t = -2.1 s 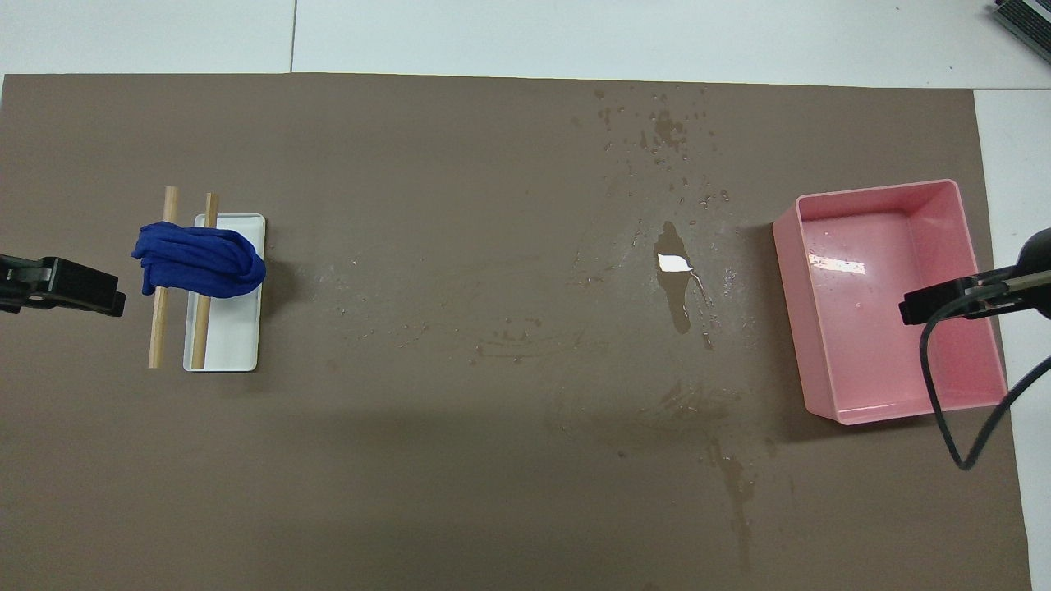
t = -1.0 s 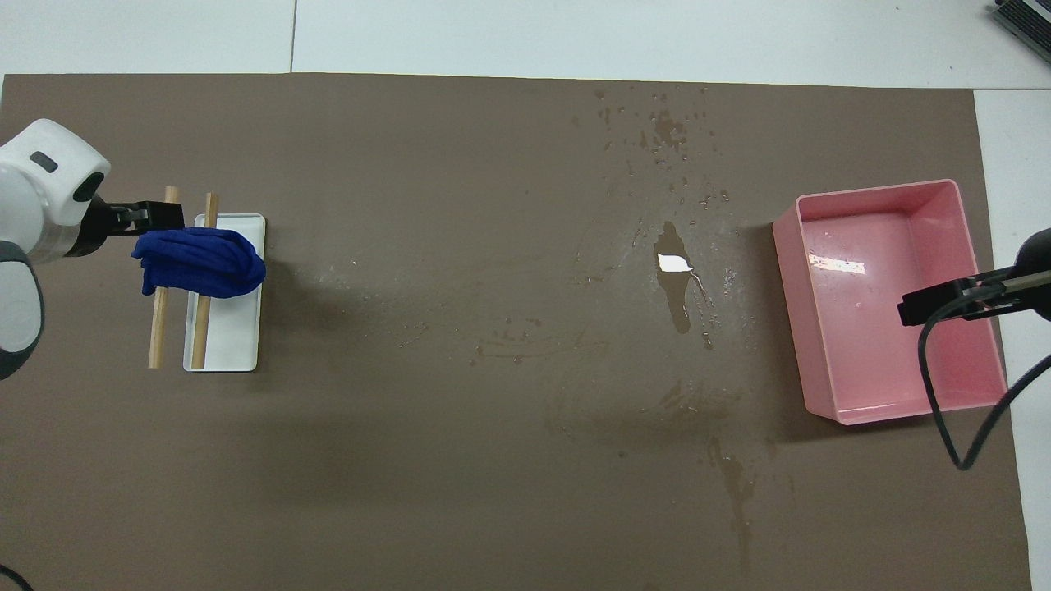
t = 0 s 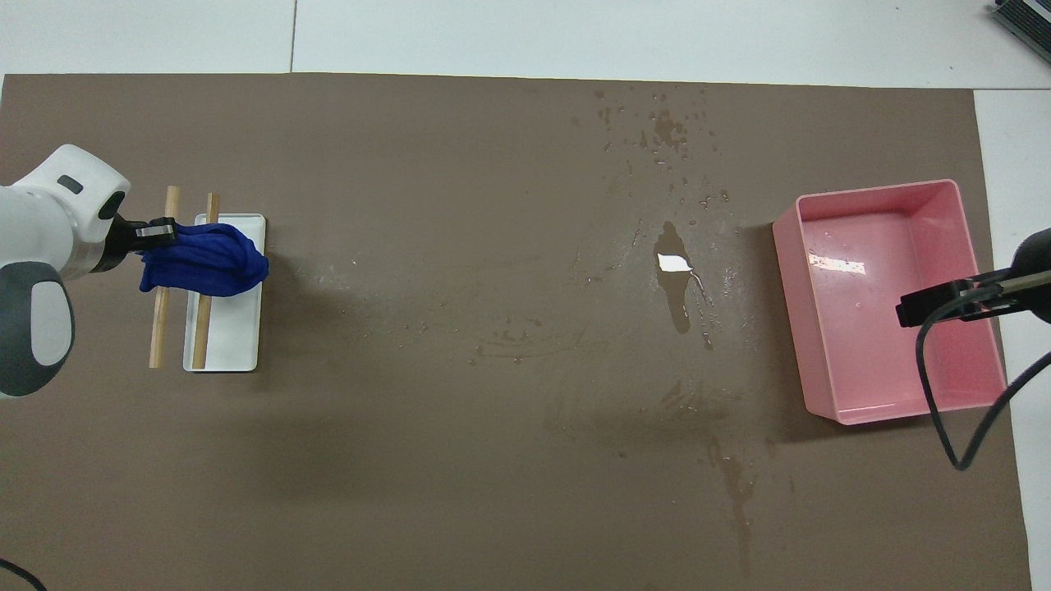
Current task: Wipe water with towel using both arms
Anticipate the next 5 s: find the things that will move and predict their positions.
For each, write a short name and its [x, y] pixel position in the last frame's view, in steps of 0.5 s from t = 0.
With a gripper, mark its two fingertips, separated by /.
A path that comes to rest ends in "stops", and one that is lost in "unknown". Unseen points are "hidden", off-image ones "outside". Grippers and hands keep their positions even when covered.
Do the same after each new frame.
blue towel: [204, 259] [202, 259] [199, 258] [323, 256] [454, 283] [583, 310] [636, 331] [637, 340] [635, 341] [636, 352] [692, 380]
robot's left gripper: [170, 236]/[150, 239] [165, 236]/[153, 238] [183, 222]/[173, 229] [258, 226]/[254, 240] [422, 260]/[420, 275] [557, 296]/[556, 312] [627, 312]/[626, 329] [633, 320]/[633, 337] [634, 321]/[634, 337] [606, 268]/[599, 354] [473, 231]/[428, 306]
robot's right gripper: [996, 300]/[906, 315] [970, 315]/[883, 321] [958, 327]/[872, 330] [942, 336]/[858, 333] [823, 346]/[760, 302] [701, 349]/[667, 272] [635, 360]/[614, 280] [607, 351]/[594, 306] [600, 333]/[599, 328] [597, 354]/[597, 354] [662, 396]/[662, 396]

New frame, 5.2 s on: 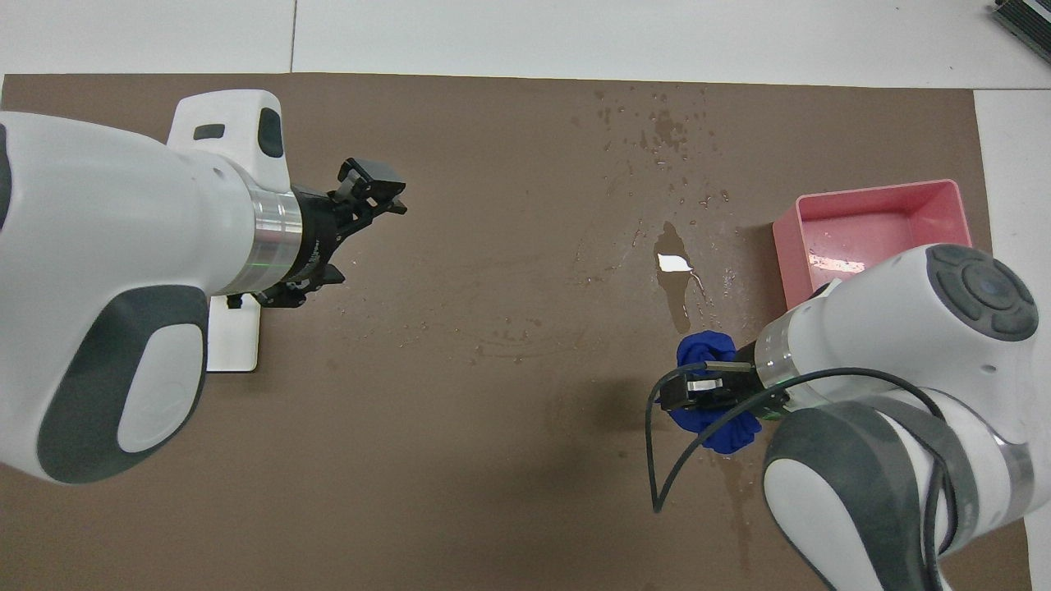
blue towel: [716, 392] [755, 421] [739, 431] [755, 454] [766, 465] [760, 455] [744, 451] [721, 437] [697, 383] [677, 322] [678, 264]
robot's left gripper: [398, 205]/[343, 270] [287, 195]/[214, 243] [200, 227]/[110, 253] [121, 281]/[22, 275] [130, 286]/[32, 274] [119, 287]/[20, 275] [125, 298]/[27, 286] [138, 287]/[44, 278] stops
robot's right gripper: [699, 406]/[699, 406] [744, 437]/[744, 437] [732, 445]/[732, 445] [738, 459]/[738, 459] [765, 486]/[765, 486] [748, 476]/[748, 476] [728, 463]/[728, 463] [709, 443]/[709, 443] [690, 378]/[690, 378] [666, 311]/[666, 311] [673, 247]/[673, 247]

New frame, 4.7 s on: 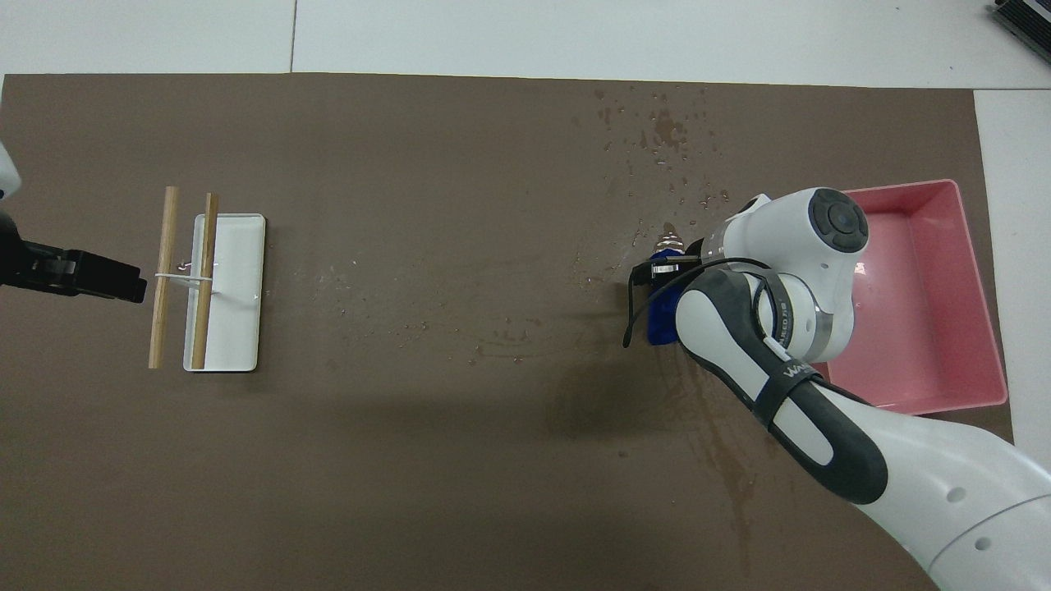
blue towel: [672, 299] [675, 255] [668, 231] [656, 242] [647, 281] [650, 330] [660, 369] [648, 341] [644, 291] [686, 247] [688, 228]
robot's right gripper: [663, 281]/[663, 281] [680, 232]/[680, 232] [656, 219]/[656, 219] [626, 251]/[626, 251] [632, 312]/[632, 312] [645, 364]/[645, 364] [657, 404]/[657, 404] [642, 363]/[642, 363] [632, 288]/[632, 288] [693, 235]/[693, 235] [700, 225]/[700, 225]

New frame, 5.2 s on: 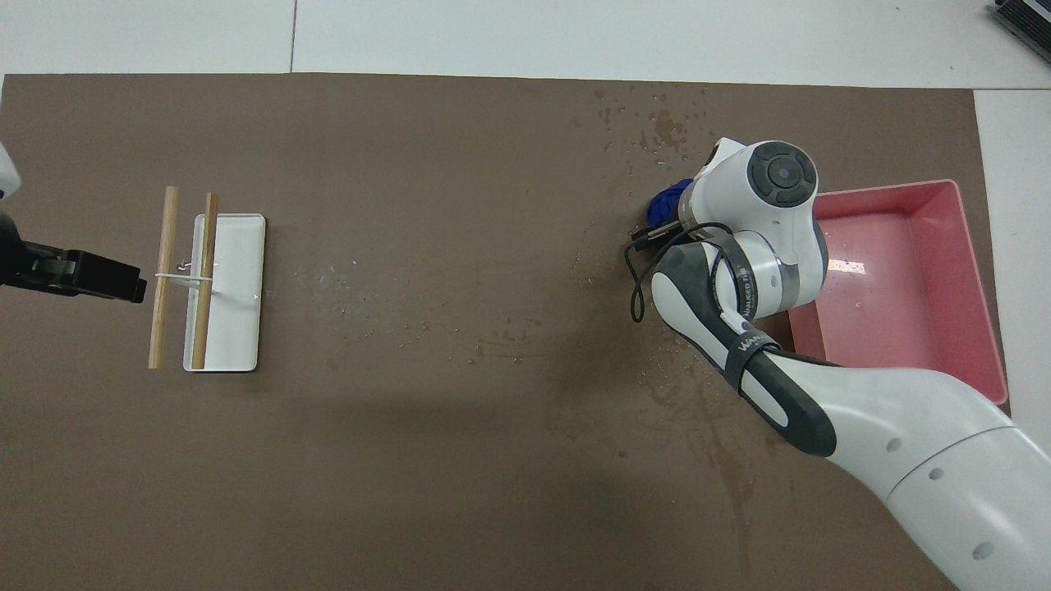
blue towel: [677, 227] [633, 244] [653, 279] [676, 334] [719, 400] [738, 435] [714, 427] [688, 401] [661, 347] [646, 289] [659, 237]
robot's right gripper: [667, 233]/[667, 233] [613, 262]/[613, 262] [661, 313]/[661, 313] [686, 376]/[686, 376] [720, 429]/[720, 429] [764, 464]/[764, 464] [720, 447]/[720, 447] [680, 401]/[680, 401] [651, 341]/[651, 341] [630, 274]/[630, 274] [658, 217]/[658, 217]

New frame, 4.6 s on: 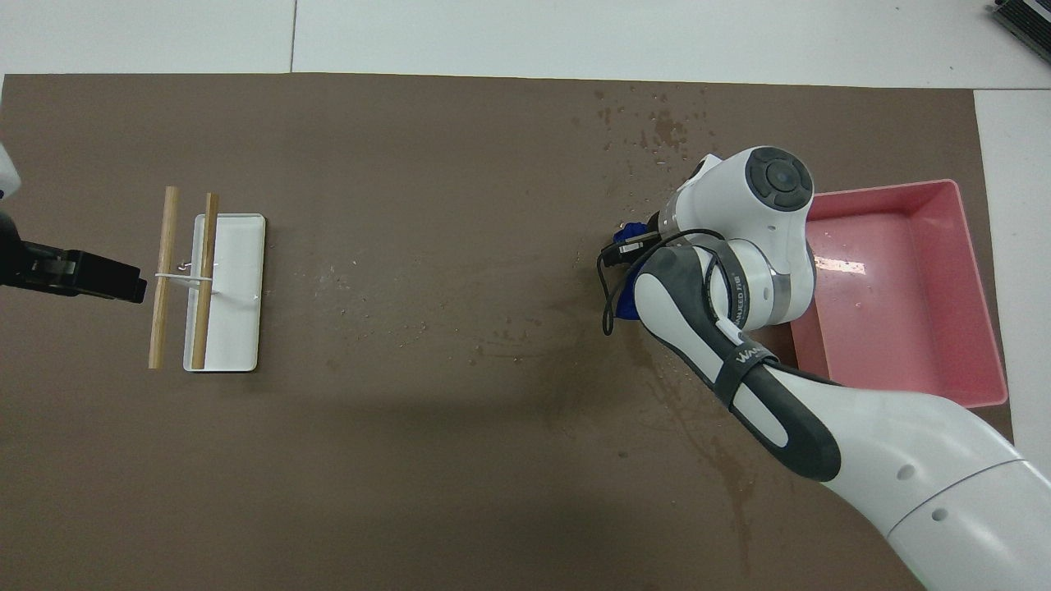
blue towel: [644, 271] [665, 226] [752, 204] [906, 220] [935, 253] [877, 297] [851, 318] stops
robot's right gripper: [636, 256]/[636, 256] [667, 211]/[667, 211] [749, 202]/[749, 202] [903, 222]/[903, 222] [936, 257]/[934, 258] [959, 250]/[915, 283] [1015, 231]/[935, 276] [1005, 303]/[912, 338] [955, 274]/[868, 307] [917, 281]/[828, 301] [942, 270]/[852, 284]

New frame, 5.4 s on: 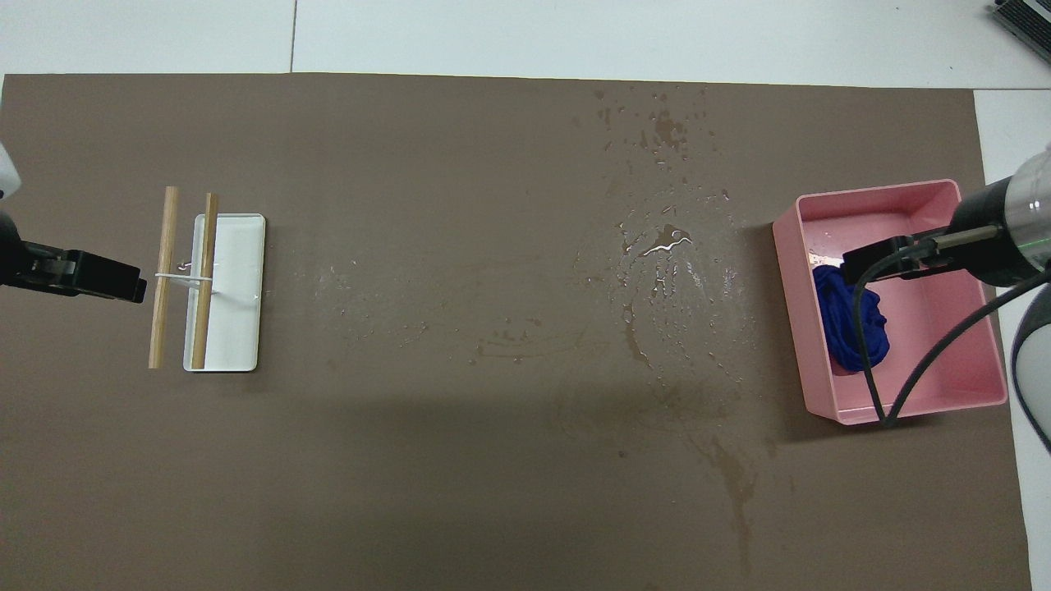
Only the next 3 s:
robot's right gripper: [937, 261]/[849, 274] [937, 252]/[850, 264] [941, 256]/[855, 266] [941, 257]/[855, 267] [942, 257]/[856, 267] [975, 248]/[888, 254] [987, 252]/[900, 255]

